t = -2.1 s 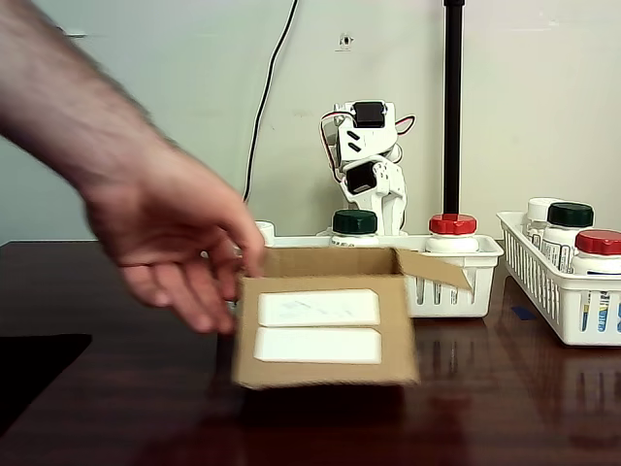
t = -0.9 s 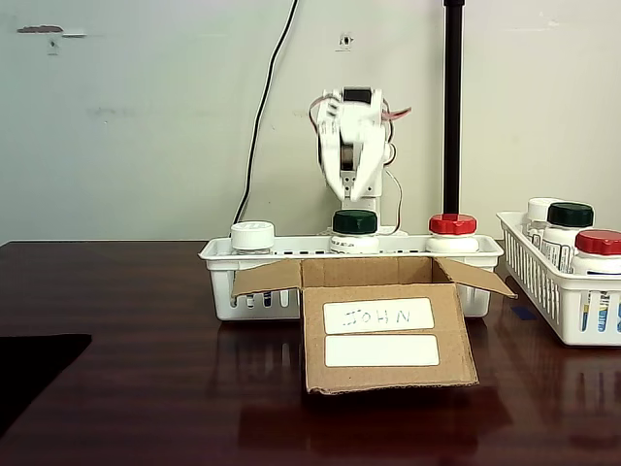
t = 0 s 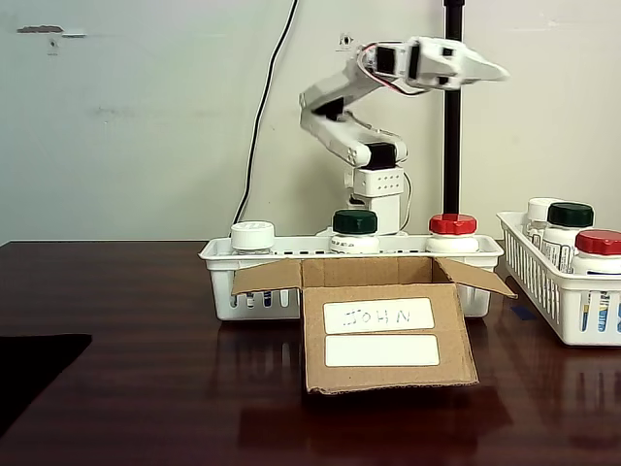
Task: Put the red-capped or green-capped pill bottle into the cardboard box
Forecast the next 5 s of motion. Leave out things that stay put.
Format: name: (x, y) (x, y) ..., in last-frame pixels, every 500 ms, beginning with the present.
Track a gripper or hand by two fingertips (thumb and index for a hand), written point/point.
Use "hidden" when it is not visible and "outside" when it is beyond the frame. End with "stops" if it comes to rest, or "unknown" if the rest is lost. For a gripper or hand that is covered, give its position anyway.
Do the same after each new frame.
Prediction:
cardboard box: (381, 323) (381, 323) (381, 323) (381, 323) (381, 323) (381, 323) (381, 323) (370, 324) (362, 325) stops
red-capped pill bottle: (451, 262) (451, 262) (452, 262) (453, 261) (450, 245) (446, 225) (371, 219) (334, 271) (331, 287) stops
green-capped pill bottle: (565, 250) (565, 250) (565, 250) (565, 250) (563, 251) (561, 251) (559, 222) (543, 145) (483, 120) (399, 143) (400, 188)
white robot gripper: (501, 78)/(508, 75) (550, 124)/(588, 121) (555, 155)/(590, 154) (559, 185)/(592, 187) (559, 208)/(587, 204) (557, 228)/(580, 218) (570, 196)/(584, 190) (556, 115)/(571, 113) (484, 86)/(516, 91) (381, 106)/(438, 119) (390, 152)/(442, 172)
human hand: outside (197, 124)/(188, 165) (319, 176)/(317, 188) (440, 228)/(446, 210) (458, 221)/(466, 202) (450, 199)/(458, 187) (375, 181)/(367, 180) (354, 235)/(358, 234) (270, 263)/(276, 280) (123, 280)/(104, 335) outside

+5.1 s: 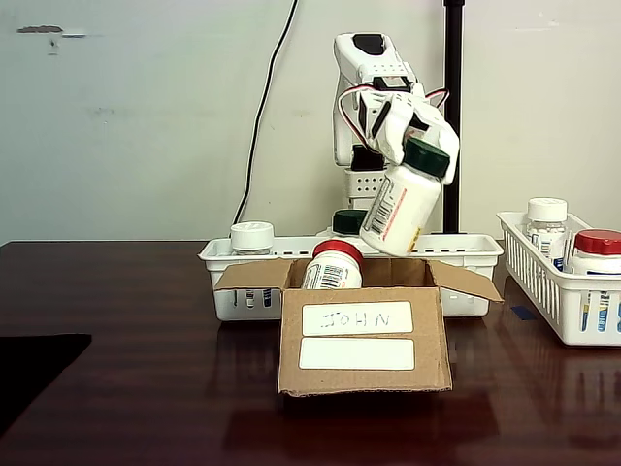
cardboard box: (362, 325) (360, 325) (357, 324) (193, 299) (32, 322) hidden hidden hidden hidden hidden hidden
red-capped pill bottle: (329, 288) (323, 288) (319, 288) (177, 265) hidden hidden hidden hidden hidden hidden hidden
green-capped pill bottle: (405, 198) (396, 252) (392, 288) (244, 269) hidden hidden hidden hidden hidden hidden hidden
white robot gripper: (397, 162)/(447, 183) (382, 211)/(437, 226) (360, 190)/(428, 210) (387, 148)/(416, 158) (387, 161)/(398, 163) (373, 209)/(390, 214) (365, 236)/(387, 241) (370, 242)/(386, 242) stops
human hand: outside outside (267, 268)/(244, 290) (129, 242)/(101, 273) outside outside outside outside outside outside outside

